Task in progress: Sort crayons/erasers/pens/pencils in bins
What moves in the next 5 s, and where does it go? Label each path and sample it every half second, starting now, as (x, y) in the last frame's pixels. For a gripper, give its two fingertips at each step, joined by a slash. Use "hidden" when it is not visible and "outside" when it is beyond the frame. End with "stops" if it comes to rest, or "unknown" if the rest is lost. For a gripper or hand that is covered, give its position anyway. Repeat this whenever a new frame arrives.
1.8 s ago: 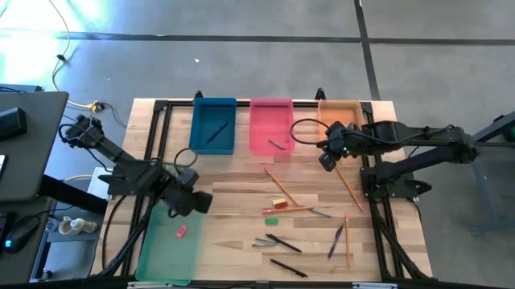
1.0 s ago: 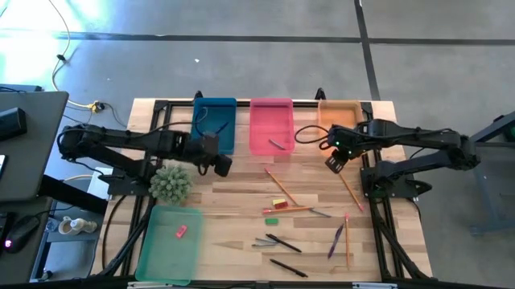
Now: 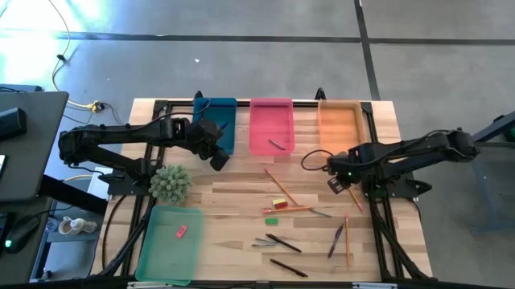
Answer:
orange pencil: (348, 189) (348, 189) (348, 189) (348, 189) (345, 190) (330, 189) (319, 180) (314, 165) (324, 125) (333, 115) (338, 125)
robot's left gripper: (223, 152)/(229, 158) (223, 152)/(229, 158) (223, 152)/(229, 158) (223, 152)/(229, 158) (223, 153)/(228, 159) (222, 146)/(226, 154) (219, 129)/(222, 138) (224, 111)/(228, 120) (222, 88)/(229, 97) (217, 83)/(224, 91) (216, 83)/(224, 91)
robot's right gripper: (343, 185)/(347, 182) (340, 182)/(344, 180) (343, 182)/(347, 180) (344, 185)/(345, 184) (340, 186)/(340, 186) (325, 187)/(325, 187) (315, 175)/(315, 175) (311, 156)/(311, 156) (318, 113)/(319, 113) (336, 109)/(336, 108) (333, 117)/(333, 117)

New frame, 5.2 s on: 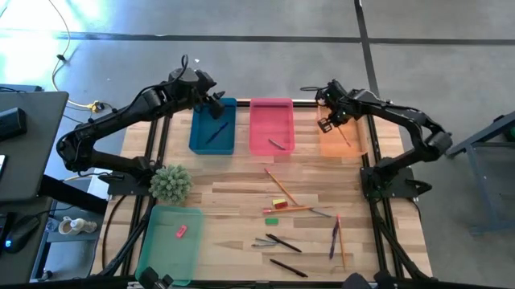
robot's left gripper: (217, 84)/(225, 92) (220, 89)/(227, 97) (222, 103)/(228, 111) (220, 119)/(226, 126) (217, 143)/(220, 152) (218, 152)/(221, 162) stops
robot's right gripper: (334, 122)/(334, 122) (338, 128)/(338, 128) (334, 125)/(340, 122) (324, 131)/(330, 129) (318, 162)/(324, 160) (320, 189)/(327, 188) (325, 212)/(332, 212) (325, 237)/(332, 236) (327, 250)/(335, 249) (329, 253)/(336, 252) (333, 251)/(336, 251)

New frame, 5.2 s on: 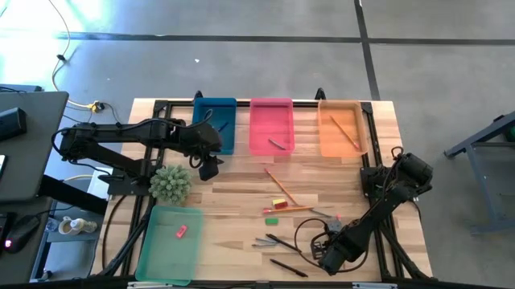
purple pen: hidden hidden (308, 220) (300, 193) (291, 175) (282, 164) (275, 161) (272, 160) (272, 160) hidden hidden
robot's left gripper: (221, 152)/(223, 162) (221, 152)/(223, 162) (232, 157)/(232, 167) (252, 167)/(251, 178) (268, 166)/(267, 176) (274, 155)/(274, 165) (275, 151)/(275, 161) (275, 155)/(275, 157) (273, 157)/(273, 160) (258, 141)/(259, 143) (238, 118)/(239, 120)
robot's right gripper: (334, 251)/(335, 251) (324, 251)/(325, 251) (307, 233)/(308, 232) (299, 205)/(299, 205) (295, 182)/(295, 181) (282, 171)/(283, 170) (275, 169)/(275, 168) (274, 169)/(274, 168) (275, 170)/(277, 166) (284, 164)/(289, 158) (287, 148)/(291, 142)

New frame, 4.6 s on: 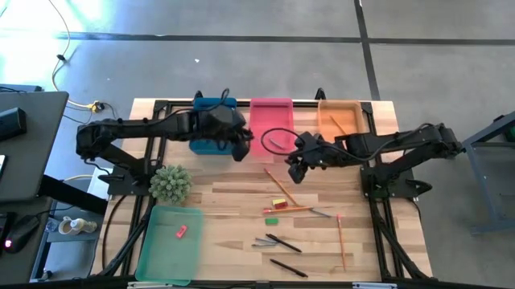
robot's left gripper: (252, 134)/(253, 136) (230, 116)/(232, 118) (217, 124)/(218, 126) (216, 133)/(218, 134) (216, 133)/(219, 136) (214, 128)/(218, 133) (215, 138)/(218, 142) (210, 137)/(213, 142) stops
robot's right gripper: (286, 160)/(291, 154) (287, 145)/(292, 139) (285, 142)/(289, 136) (286, 137)/(291, 132) (286, 136)/(291, 131) (280, 140)/(284, 135) (273, 158)/(277, 153) (275, 176)/(280, 172) (278, 186)/(283, 182) (279, 190)/(284, 187) (282, 189)/(282, 188)

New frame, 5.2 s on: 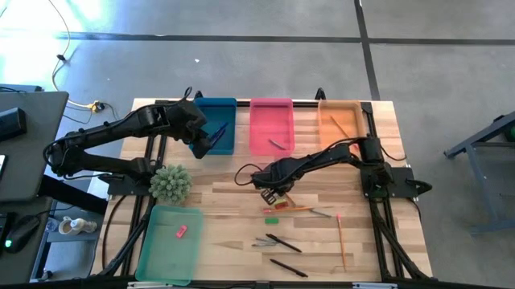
orange pencil: (281, 188) (284, 174) hidden (323, 124) (334, 121) (338, 129) (337, 134) (335, 137) stops
robot's left gripper: (208, 135)/(211, 140) (208, 135)/(211, 140) (208, 135)/(211, 139) (215, 129)/(218, 134) (228, 118)/(231, 123) (236, 119)/(238, 124) (237, 119)/(240, 124) (237, 118)/(240, 125) (241, 128)/(245, 138) (239, 157)/(241, 168) (241, 177)/(241, 190)
robot's right gripper: (283, 189)/(283, 188) (285, 175)/(285, 174) (304, 140)/(304, 140) (322, 126)/(322, 126) (331, 122)/(331, 122) (341, 129)/(341, 128) (342, 134)/(342, 134) (340, 137)/(344, 134) (333, 135)/(340, 132) (323, 149)/(329, 146) (317, 168)/(323, 165)

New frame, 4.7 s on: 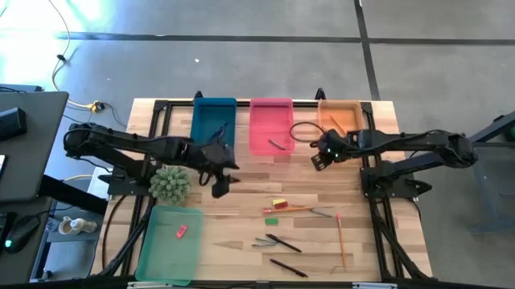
robot's left gripper: (239, 170)/(240, 181) (241, 185)/(242, 197) (246, 199)/(246, 211) (251, 215)/(252, 227) (252, 228)/(254, 241) (252, 234)/(254, 246) (253, 245)/(254, 257) (257, 241)/(258, 254) (259, 245)/(260, 257) (258, 242)/(259, 250) (256, 245)/(256, 247)
robot's right gripper: (319, 158)/(325, 155) (314, 168)/(320, 164) (312, 159)/(318, 155) (319, 159)/(325, 155) (319, 154)/(326, 150) stops

